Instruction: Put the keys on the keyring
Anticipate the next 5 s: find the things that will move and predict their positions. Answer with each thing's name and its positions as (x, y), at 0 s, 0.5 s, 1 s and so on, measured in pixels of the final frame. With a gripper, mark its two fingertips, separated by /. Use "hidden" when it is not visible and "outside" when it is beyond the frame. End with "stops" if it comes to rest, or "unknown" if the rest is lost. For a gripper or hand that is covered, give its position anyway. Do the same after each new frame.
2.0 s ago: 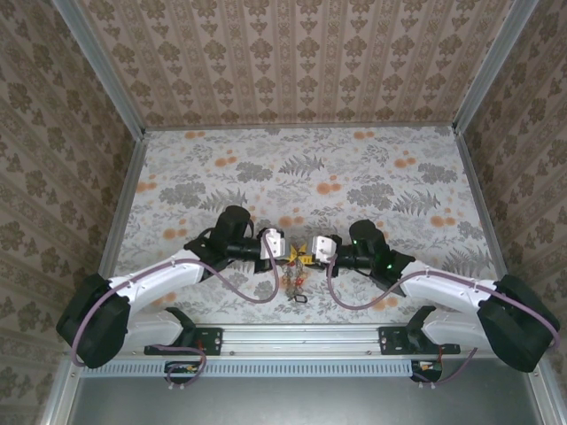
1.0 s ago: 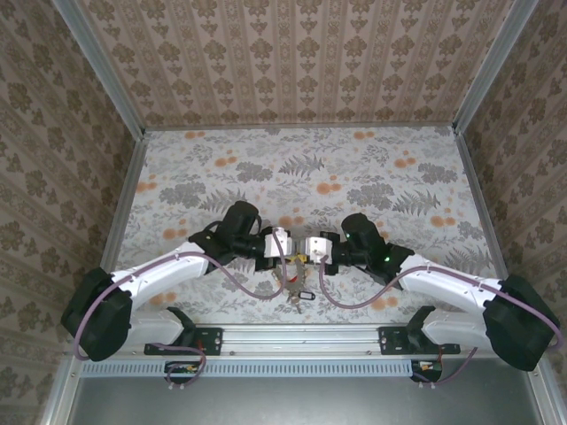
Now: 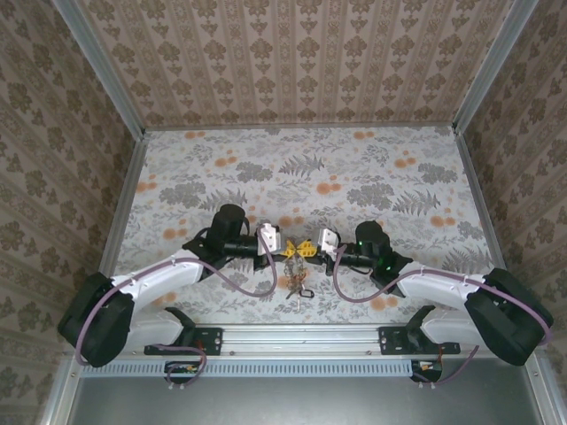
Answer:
robot's right gripper: (297, 250)/(298, 249) (304, 257)/(305, 248) (297, 257)/(298, 249) (297, 254)/(297, 253) (297, 250)/(298, 250) (298, 254)/(300, 247) (310, 240)/(319, 224) (374, 231)/(387, 236) (364, 235)/(375, 234) (364, 253)/(373, 247) (368, 252)/(374, 248)

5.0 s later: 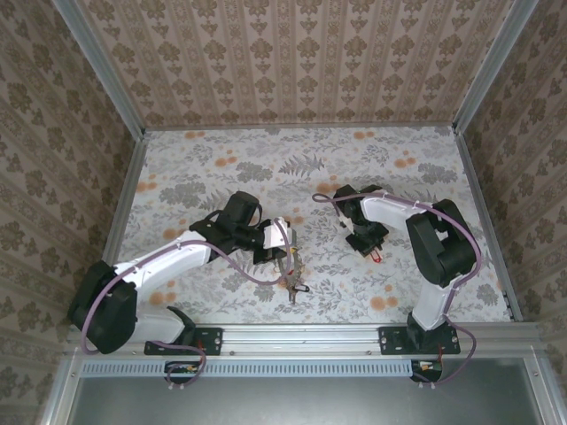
metal keyring with keys: (290, 266) (289, 267) (285, 267) (290, 261) (295, 255) (292, 251) stops
key with red tag: (375, 254) (375, 253) (374, 252) (348, 246) (324, 241) hidden hidden hidden hidden hidden hidden
robot's left gripper: (293, 250)/(293, 250) (293, 254)/(293, 254) (293, 257)/(293, 257) (295, 255)/(295, 255) (287, 236)/(287, 236) (285, 232)/(285, 232) (285, 231)/(285, 231) (286, 232)/(286, 232) stops
robot's right gripper: (368, 252)/(373, 248) (371, 248)/(374, 245) (373, 246)/(374, 245) (370, 234)/(371, 234) (329, 237)/(329, 236) (296, 234)/(296, 233) (292, 234)/(293, 233) (292, 232)/(292, 231) (295, 228)/(296, 227) stops

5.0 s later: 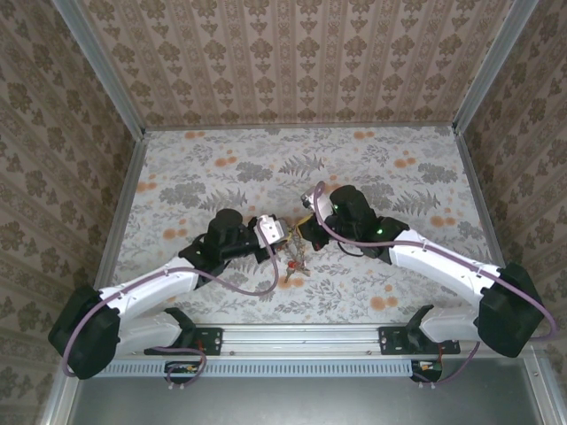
metal keyring with keys: (294, 250) (299, 251) (300, 250) (301, 249) (300, 248) (301, 246) (299, 242) (293, 240) (278, 237) stops
key with red tag: hidden (318, 237) hidden hidden hidden (317, 243) (317, 238) (323, 229) hidden (359, 245) (353, 243)
robot's left gripper: (290, 233)/(290, 233) (295, 234)/(295, 234) (293, 232)/(293, 232) (295, 232)/(295, 232) (295, 233)/(295, 233) (295, 229)/(295, 229) (297, 224)/(297, 224) (293, 223)/(293, 223) (272, 222)/(272, 222) (269, 225)/(269, 225) (269, 226)/(269, 226)
robot's right gripper: (298, 225)/(299, 225) (308, 218)/(308, 218) (313, 223)/(313, 222) (309, 237)/(310, 236) (306, 225)/(307, 225) (311, 229)/(312, 229) (310, 228)/(311, 228) (345, 218)/(346, 218) (379, 241)/(380, 241) (353, 240)/(354, 240) (341, 231)/(351, 229)

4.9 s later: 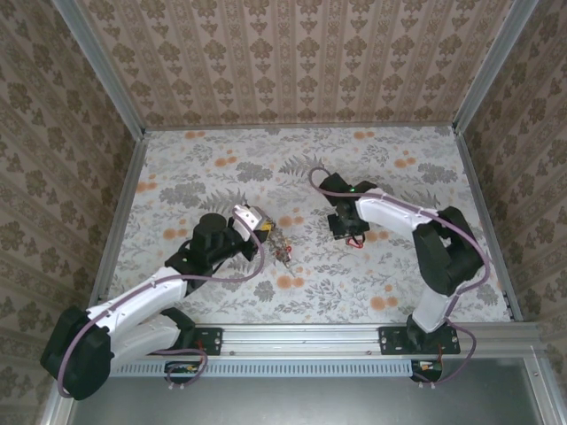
robot's right gripper: (341, 234)/(351, 232) (348, 228)/(356, 227) (344, 237)/(354, 235) (346, 240)/(352, 239) (344, 241)/(351, 240) (342, 237)/(349, 235) (343, 239)/(348, 237) (343, 242)/(349, 240) (344, 242)/(349, 234) (350, 248)/(349, 241) (350, 247)/(348, 239)

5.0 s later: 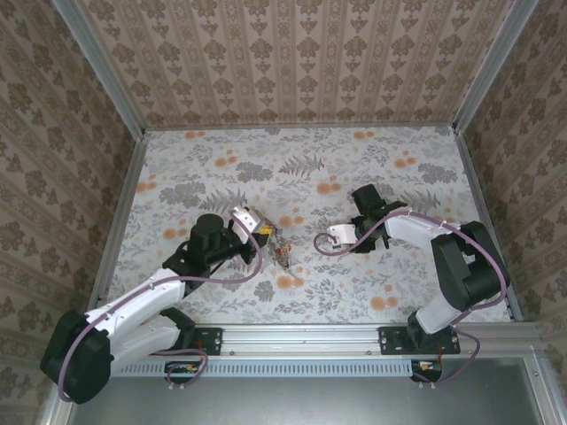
metal keyring with keys: (276, 239) (276, 239) (276, 239) (276, 239) (276, 239) (276, 240) (279, 242) (282, 244) stops
key with red tag: hidden hidden (354, 245) hidden hidden hidden hidden (293, 239) stops
robot's right gripper: (350, 246)/(348, 239) (351, 243)/(350, 237) (350, 243)/(350, 237) (349, 242)/(349, 237) (348, 241)/(348, 239) (343, 235)/(343, 234) (310, 229)/(310, 228) (292, 235)/(292, 235) (288, 232)/(288, 231) (288, 232)/(288, 232) (291, 229)/(291, 228)

